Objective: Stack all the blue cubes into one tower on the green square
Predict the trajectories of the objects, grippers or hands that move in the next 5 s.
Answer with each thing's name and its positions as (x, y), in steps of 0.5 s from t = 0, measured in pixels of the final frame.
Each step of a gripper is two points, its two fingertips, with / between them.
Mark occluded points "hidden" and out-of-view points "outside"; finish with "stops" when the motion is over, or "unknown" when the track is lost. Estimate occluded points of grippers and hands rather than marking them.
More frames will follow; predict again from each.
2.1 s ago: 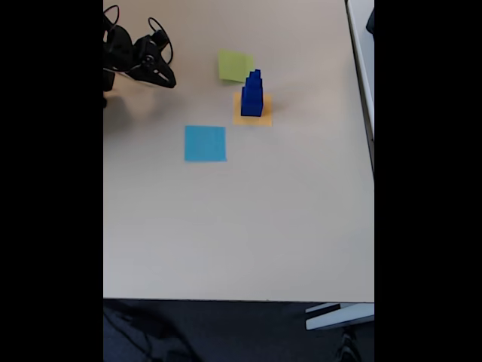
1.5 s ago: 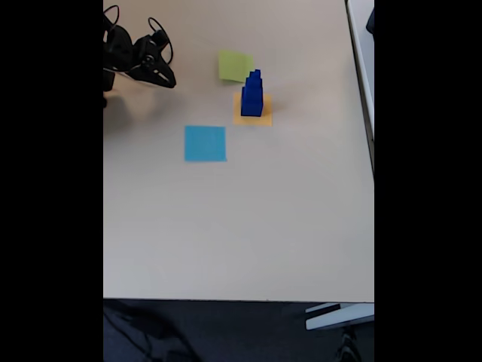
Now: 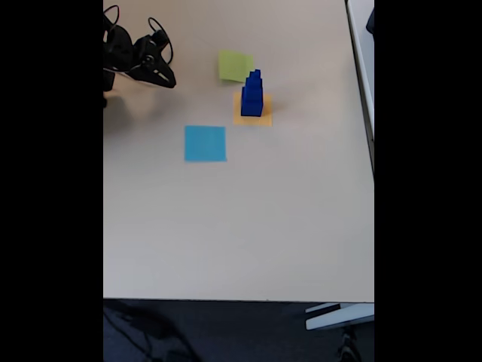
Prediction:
gripper: (173, 89)/(173, 89) (173, 89)/(173, 89) (173, 89)/(173, 89) (173, 88)/(173, 88) (174, 87)/(174, 87) (176, 87)/(176, 87) (171, 95)/(171, 95) (170, 101)/(170, 101) (172, 92)/(172, 92) (193, 74)/(193, 75) (216, 70)/(216, 71)

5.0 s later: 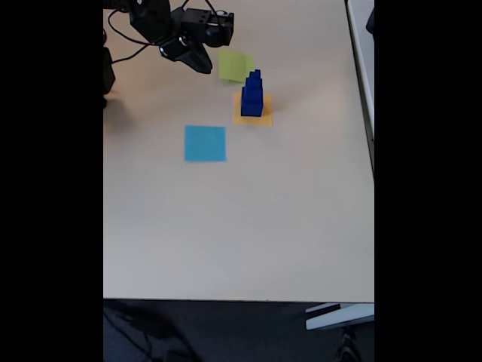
gripper: (214, 70)/(214, 72) (237, 59)/(236, 63) (247, 54)/(246, 59) (257, 59)/(254, 74) (265, 52)/(262, 71) (269, 54)/(266, 72) (268, 60)/(265, 78) (266, 61)/(264, 78) (264, 66)/(262, 82) stops

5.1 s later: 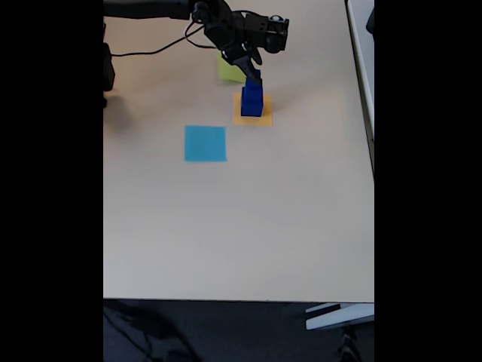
gripper: (264, 66)/(263, 82) (261, 69)/(260, 85) (263, 66)/(262, 83) (263, 66)/(262, 83) (262, 67)/(261, 84) (262, 70)/(261, 86) (262, 70)/(262, 82) (262, 70)/(262, 77) (261, 71)/(261, 75) (261, 71)/(261, 73) (256, 72)/(256, 74)

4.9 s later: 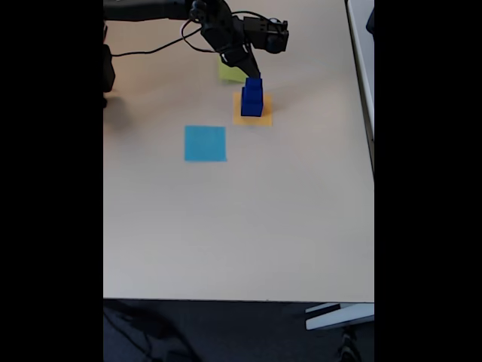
gripper: (259, 72)/(259, 74) (228, 84)/(228, 85) (215, 102)/(215, 104) (209, 120)/(209, 122) (209, 126)/(209, 128) (210, 132)/(210, 134) (209, 138)/(208, 139) (208, 138)/(207, 142) (211, 137)/(207, 149) (234, 108)/(231, 125) (252, 72)/(247, 95)

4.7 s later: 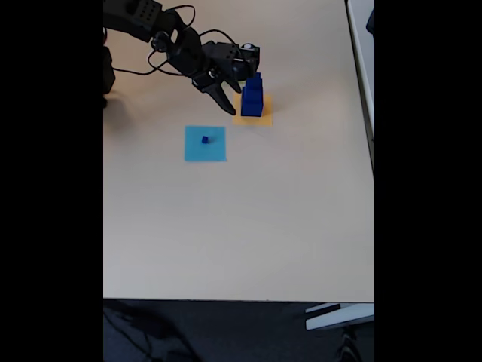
small blue cube: (255, 78) (255, 78) (255, 78) (255, 78) (255, 78) (255, 78) (255, 75) (255, 73) (254, 71) (252, 64) (253, 50)
gripper: (243, 94)/(239, 113) (253, 67)/(247, 93) (262, 63)/(256, 93) (263, 66)/(257, 95) (268, 66)/(263, 93) (265, 68)/(261, 93) (266, 68)/(263, 84) (265, 70)/(264, 76) (260, 74)/(259, 80) (263, 64)/(262, 70) (263, 40)/(262, 46)

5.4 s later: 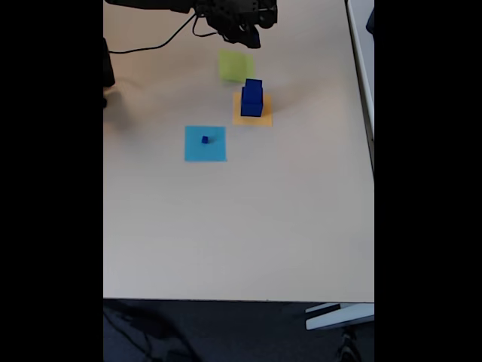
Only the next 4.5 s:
small blue cube: (254, 38) (247, 47) (239, 56) (235, 64) stops
gripper: (262, 37)/(262, 43) (249, 49)/(250, 54) (247, 51)/(248, 57) (242, 63)/(242, 68) (242, 62)/(243, 69) (242, 62)/(243, 71) (244, 59)/(246, 76) (256, 48)/(260, 68) (268, 42)/(277, 65) (248, 59)/(254, 84)

